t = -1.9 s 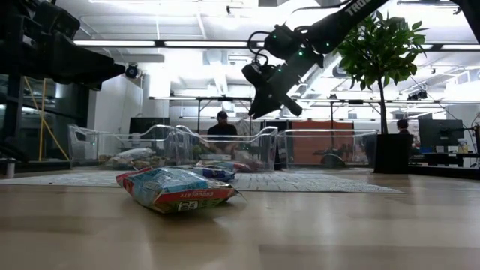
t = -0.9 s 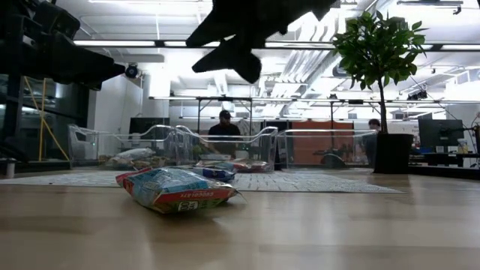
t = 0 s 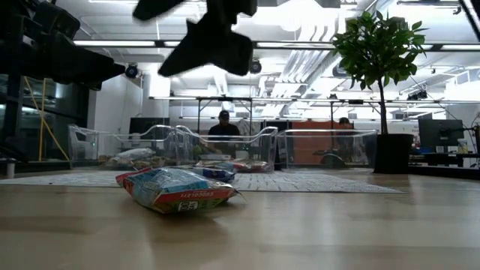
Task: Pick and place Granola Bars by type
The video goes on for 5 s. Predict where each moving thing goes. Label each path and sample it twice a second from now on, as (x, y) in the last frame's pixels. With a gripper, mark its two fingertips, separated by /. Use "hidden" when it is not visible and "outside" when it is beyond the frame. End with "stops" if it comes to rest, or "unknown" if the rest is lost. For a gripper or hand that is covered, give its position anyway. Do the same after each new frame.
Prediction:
red and light blue granola bar: (175, 190) (175, 190) (175, 190) (172, 190) (154, 191) (144, 191) (158, 170) (185, 134) (211, 97) (222, 143) (221, 155)
robot's right gripper: (138, 17)/(160, 67) (175, 59)/(200, 96) (144, 108)/(181, 139) (141, 133)/(180, 162) (112, 167)/(158, 194) (126, 183)/(155, 198) (90, 141)/(96, 145) (125, 80)/(126, 82) (206, 95)/(207, 96) (226, 106)/(229, 107) (193, 86)/(199, 92)

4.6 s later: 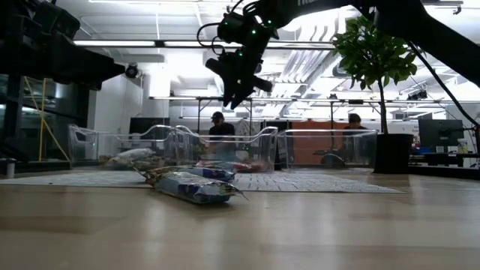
red and light blue granola bar: (224, 152) (221, 155) (217, 158) stops
silver and blue granola bar: (204, 169) (204, 169) (204, 169) (204, 169) (204, 169) (204, 169) (203, 169) (203, 169) (204, 162) (213, 126) (232, 97)
robot's right gripper: (225, 106)/(230, 107) (185, 80)/(190, 87) (180, 77)/(185, 86) (182, 136)/(187, 140) (181, 156)/(186, 159) (178, 163)/(184, 165) (181, 179)/(188, 180) (178, 184)/(186, 184) (180, 180)/(186, 180) (178, 142)/(183, 142) (221, 94)/(225, 94)

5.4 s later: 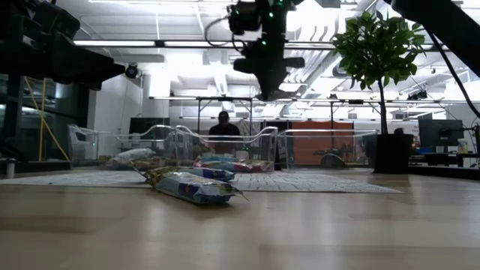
silver and blue granola bar: (276, 95) (299, 117) (300, 131) (301, 144) (304, 155) (306, 166) stops
dark blue granola bar: (192, 176) (192, 176) (192, 176) (192, 176) (192, 176) (192, 176) (192, 176) (192, 176) (192, 176) (192, 176) (196, 160)
robot's right gripper: (267, 99)/(271, 98) (291, 123)/(295, 122) (298, 140)/(302, 138) (286, 129)/(295, 128) (231, 101)/(241, 110) (194, 85)/(196, 88) (185, 120)/(189, 125) (188, 141)/(192, 144) (193, 156)/(197, 156) (192, 173)/(196, 170) (190, 184)/(195, 181)

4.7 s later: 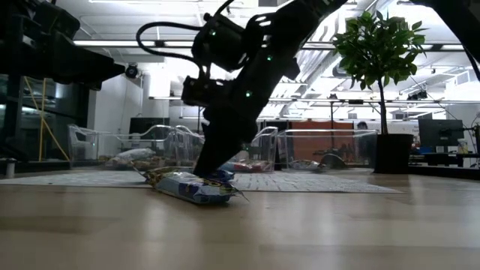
dark blue granola bar: (192, 176) (199, 149) (206, 121) (212, 94) (244, 117) (276, 140) (308, 163) stops
robot's right gripper: (192, 182)/(196, 178) (190, 184)/(195, 182) (180, 173)/(185, 173) (210, 98)/(216, 99) (294, 106)/(301, 105) (301, 116)/(309, 115) (250, 96)/(260, 102) (192, 28)/(207, 50) (169, 138)/(204, 159) (168, 166)/(202, 181) (152, 194)/(190, 206)

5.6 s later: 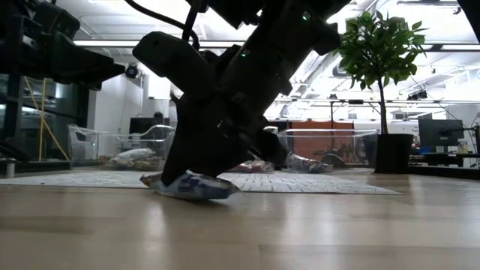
pale blue and purple granola bar: (191, 185) (185, 121) (238, 97) (277, 104) (309, 116) (318, 159) stops
robot's right gripper: (165, 201)/(180, 206) (158, 124)/(162, 127) (227, 92)/(229, 93) (287, 110)/(289, 110) (305, 117)/(307, 116) (287, 115)/(292, 116) (271, 49)/(271, 49) outside (360, 35)/(360, 35) (362, 32)/(362, 32) (378, 45)/(378, 45)

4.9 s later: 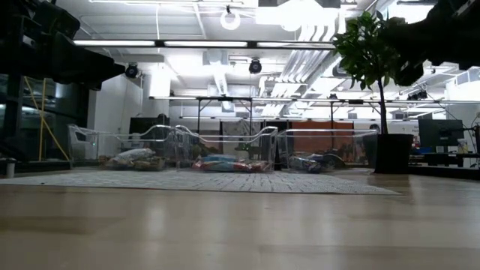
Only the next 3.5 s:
robot's right gripper: (378, 32)/(378, 32) (385, 64)/(385, 64) (384, 75)/(384, 75) stops

